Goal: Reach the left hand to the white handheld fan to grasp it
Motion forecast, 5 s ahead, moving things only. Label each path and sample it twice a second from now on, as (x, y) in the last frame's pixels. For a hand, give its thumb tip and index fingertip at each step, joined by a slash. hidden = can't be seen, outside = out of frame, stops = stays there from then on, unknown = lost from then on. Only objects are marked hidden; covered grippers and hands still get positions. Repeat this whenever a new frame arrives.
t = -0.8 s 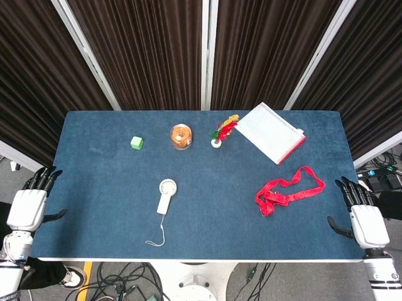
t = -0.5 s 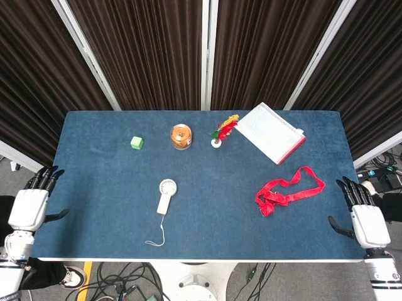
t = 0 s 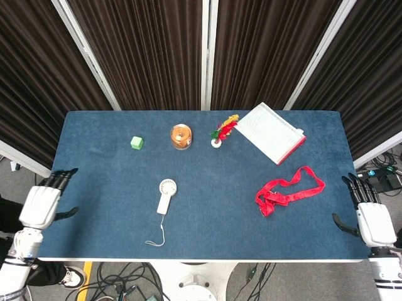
left robot hand: (79, 208)/(78, 169) (106, 210)/(113, 182) (133, 214)/(146, 196) (143, 217)/(157, 199) (151, 217)/(166, 200) (154, 215)/(169, 199) (153, 212)/(167, 196) (152, 212)/(166, 196) (152, 213)/(166, 197) (152, 213)/(166, 197) (148, 208)/(161, 191)

